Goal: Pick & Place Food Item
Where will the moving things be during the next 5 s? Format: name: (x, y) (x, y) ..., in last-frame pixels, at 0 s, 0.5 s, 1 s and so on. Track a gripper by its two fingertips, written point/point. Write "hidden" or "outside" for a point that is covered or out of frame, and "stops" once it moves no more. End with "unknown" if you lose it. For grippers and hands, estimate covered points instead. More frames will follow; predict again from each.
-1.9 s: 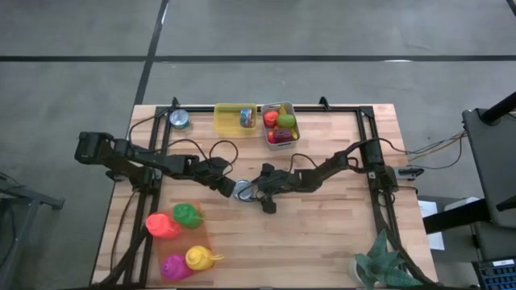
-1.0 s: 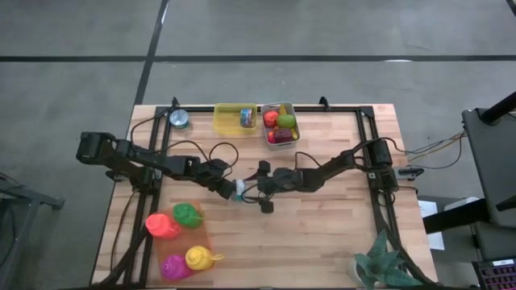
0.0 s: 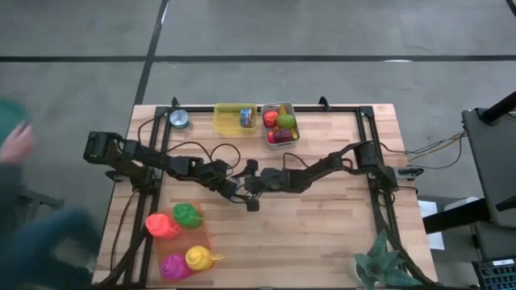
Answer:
robot's left gripper: (229, 190)/(229, 190) (229, 190)/(229, 190) (224, 182)/(224, 182) (225, 158)/(225, 158) (236, 164)/(236, 164) (237, 165)/(237, 165) (237, 164)/(237, 164) (237, 160)/(237, 160) (241, 156)/(242, 156) (232, 163)/(247, 166) (229, 171)/(246, 171)
robot's right gripper: (232, 192)/(233, 176) (234, 191)/(234, 175) (241, 189)/(241, 171) (273, 180)/(274, 163) (292, 174)/(294, 158) (297, 167)/(301, 152) (294, 167)/(298, 151) stops

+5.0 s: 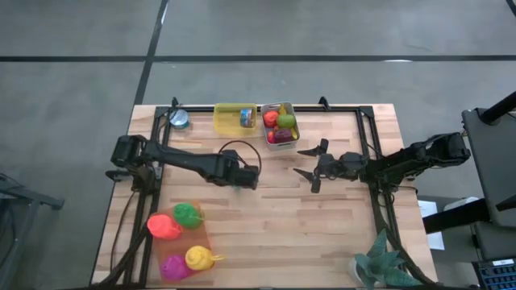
small teal food can: (237, 178) hidden hidden hidden hidden hidden hidden (228, 108) (230, 112) stops
robot's left gripper: (229, 171)/(246, 171) (228, 176)/(245, 176) (233, 175)/(244, 174) (235, 174)/(241, 173) (236, 170)/(242, 170) (230, 131)/(236, 132) (224, 109)/(229, 108) (227, 108)/(233, 107) (230, 112)/(236, 112) stops

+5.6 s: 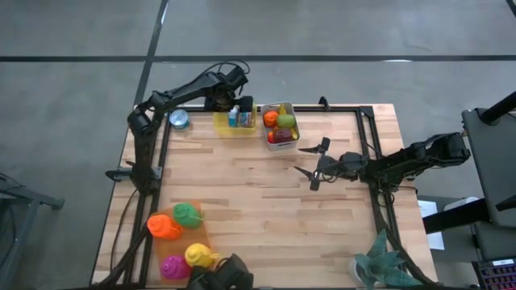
magenta lidded cup: (175, 267) (175, 267) (175, 267) (175, 267) (175, 265) (176, 255) stops
robot's left gripper: (226, 111)/(242, 111) (215, 116)/(233, 120) (196, 126)/(213, 129) (182, 125)/(198, 127) (181, 123)/(197, 125) (182, 124)/(197, 126) (181, 126)/(196, 128) (181, 134)/(197, 135) (181, 126)/(198, 125) (208, 118)/(225, 115) (221, 143)/(236, 139)
robot's right gripper: (293, 166)/(298, 150) (293, 166)/(298, 150) (293, 166)/(298, 150) (293, 166)/(298, 150) (293, 166)/(298, 150) (293, 166)/(298, 150) (293, 166)/(298, 150) (293, 166)/(298, 150) (293, 166)/(298, 150) (295, 187)/(293, 170) (297, 192)/(293, 174)

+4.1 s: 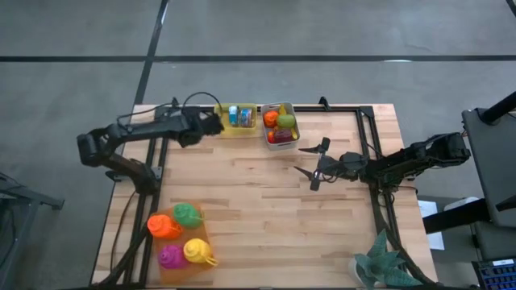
small teal food can: hidden hidden hidden (179, 119) hidden hidden hidden hidden hidden (182, 121) (188, 127)
robot's left gripper: (187, 124)/(205, 122) (209, 120)/(226, 117) (221, 144)/(236, 138) (202, 128)/(218, 122) (186, 127)/(199, 118) (176, 134)/(189, 123) (169, 135)/(181, 124) (170, 138)/(182, 128) (172, 136)/(184, 126) (168, 133)/(180, 123) (174, 137)/(187, 128)
robot's right gripper: (293, 166)/(298, 150) (297, 192)/(293, 174) stops

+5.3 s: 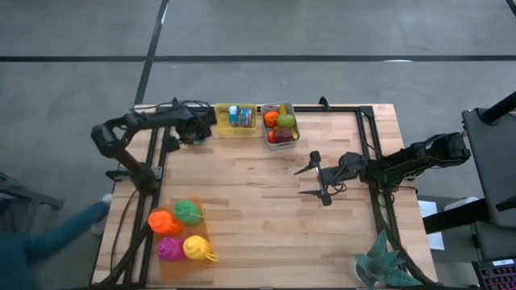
small teal food can: (196, 136) (218, 159) (240, 182) (253, 196) stops
robot's left gripper: (179, 148)/(195, 142) (217, 180)/(234, 182) (244, 172)/(256, 183) (244, 169)/(257, 178) (239, 167)/(246, 183) (247, 171)/(250, 188) (249, 176)/(250, 183) (249, 188)/(249, 194) (238, 196)/(237, 202) stops
robot's right gripper: (297, 192)/(293, 175) (297, 192)/(293, 174) (297, 192)/(293, 174) (297, 192)/(293, 174) (297, 192)/(293, 174) (297, 192)/(293, 174) (297, 192)/(293, 174) (297, 192)/(293, 174) (295, 189)/(291, 172) (280, 193)/(277, 177) (269, 198)/(267, 185)

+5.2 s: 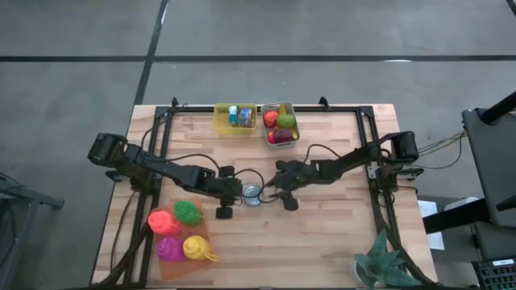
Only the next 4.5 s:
small teal food can: (252, 195) (252, 195) (252, 195) (251, 195) (252, 196) (252, 199) (252, 201) (252, 205) (252, 206) (254, 196)
robot's left gripper: (239, 193)/(238, 200) (239, 193)/(239, 199) (240, 193)/(240, 199) (240, 192)/(240, 198) (240, 194)/(239, 200) (239, 194)/(239, 200) (239, 193)/(239, 199) (245, 192)/(245, 198) (243, 192)/(243, 198) (241, 182)/(243, 188)
robot's right gripper: (269, 196)/(267, 187) (267, 194)/(267, 189) (265, 195)/(265, 193) (261, 195)/(261, 193) (261, 195)/(261, 193) (259, 197)/(259, 195) (256, 196)/(255, 194) (250, 198)/(250, 196) (251, 196)/(250, 194) (259, 179)/(258, 177)

